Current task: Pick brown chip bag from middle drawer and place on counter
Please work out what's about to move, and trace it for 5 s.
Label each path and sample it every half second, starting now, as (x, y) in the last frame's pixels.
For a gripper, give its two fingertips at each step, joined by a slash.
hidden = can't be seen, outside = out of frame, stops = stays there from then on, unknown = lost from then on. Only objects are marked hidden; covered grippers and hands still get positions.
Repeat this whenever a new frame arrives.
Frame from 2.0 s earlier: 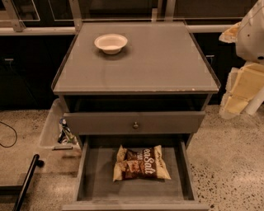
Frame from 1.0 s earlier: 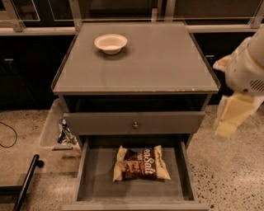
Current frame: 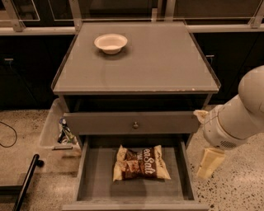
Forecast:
robot gripper: (194, 113)/(200, 177) (192, 120)/(196, 183) (184, 140)/(184, 197) (180, 145)/(180, 199) (175, 151)/(175, 202) (167, 151)/(168, 200) (160, 152)/(160, 198) (153, 149)/(154, 192) (151, 146)/(151, 188) (149, 146)/(149, 182) (148, 150)/(146, 174)

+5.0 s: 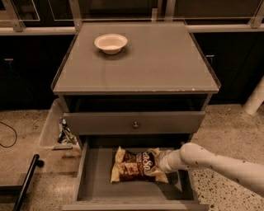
brown chip bag: (139, 166) (137, 166) (136, 165) (139, 165) (146, 164) (155, 156) (163, 147) (167, 138) (166, 136) (166, 117) (166, 98)
robot gripper: (148, 150)/(146, 174) (147, 158)/(146, 171) (146, 162)/(145, 167) (148, 161)/(148, 166) (154, 159)/(155, 165) (164, 151)/(165, 157) (175, 141)/(176, 148) (180, 130)/(180, 138) (180, 128)/(181, 136) (185, 107)/(186, 116) (188, 84)/(188, 94)

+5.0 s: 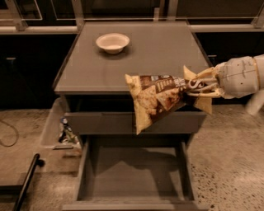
brown chip bag: (166, 98) (166, 93) (165, 89) (164, 76) (163, 44) (161, 45) (161, 46) (163, 48) (163, 53) (163, 59) (163, 59)
robot gripper: (188, 84)/(188, 94) (187, 78)/(187, 88) (186, 73)/(187, 83) (184, 58)/(185, 68) (181, 26)/(182, 37) (178, 29)/(178, 39) (175, 33)/(176, 41) (176, 35)/(177, 43) (175, 41)/(176, 49) (174, 46)/(174, 54) (173, 46)/(174, 54)

